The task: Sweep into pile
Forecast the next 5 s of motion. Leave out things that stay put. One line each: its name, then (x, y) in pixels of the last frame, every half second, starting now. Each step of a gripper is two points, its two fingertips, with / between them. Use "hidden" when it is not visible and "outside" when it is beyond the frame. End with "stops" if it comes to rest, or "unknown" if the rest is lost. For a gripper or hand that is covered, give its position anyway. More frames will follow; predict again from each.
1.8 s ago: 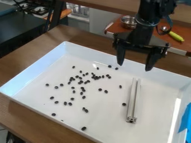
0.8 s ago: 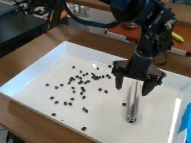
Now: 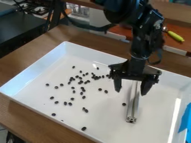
silver aluminium bar: (134, 101) (134, 101) (133, 100) (128, 98) (82, 90) (58, 77) (96, 91) (123, 108) (121, 115) (86, 102) (45, 84)
black beans: (83, 88) (83, 88) (83, 88) (83, 88) (69, 86) (53, 84) (50, 83) (50, 83) (50, 83) (47, 83) (45, 81)
black robot gripper: (118, 92)/(143, 96) (119, 95)/(144, 98) (124, 98)/(141, 100) (122, 96)/(135, 97) (77, 87)/(89, 89) (53, 73)/(64, 75) (91, 87)/(104, 89) (118, 106)/(131, 109) (116, 113)/(129, 117) (82, 97)/(93, 101) (41, 77)/(51, 82)

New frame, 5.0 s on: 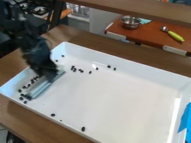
silver aluminium bar: (45, 84) (86, 78) (115, 79) (126, 86) (118, 73) (88, 62) (61, 57) (83, 66) (99, 87) (92, 93) (80, 89)
black beans: (45, 81) (45, 81) (46, 80) (48, 77) (52, 68) (49, 67) (47, 67) stops
white rectangular tray: (101, 95) (101, 95) (102, 94) (104, 92) (105, 87) stops
black robot gripper: (41, 77)/(51, 82) (81, 76)/(91, 77) (110, 79)/(121, 78) (121, 85)/(133, 86) (113, 73)/(123, 73) (83, 61)/(93, 61) (56, 56)/(65, 56) (79, 66)/(89, 65) (94, 85)/(104, 87) (86, 90)/(96, 93) (74, 85)/(84, 88)

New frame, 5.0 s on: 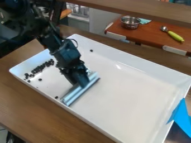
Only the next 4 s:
silver aluminium bar: (80, 89) (64, 74) (58, 57) (92, 70) (92, 83) (71, 80) (64, 72) (72, 71) (94, 83)
black robot gripper: (74, 85)/(84, 88) (59, 71)/(69, 74) (53, 53)/(63, 56) (86, 67)/(97, 69) (87, 80)/(97, 84) (66, 76)/(76, 81) (60, 68)/(70, 72) (68, 67)/(78, 71) (90, 80)/(101, 83)

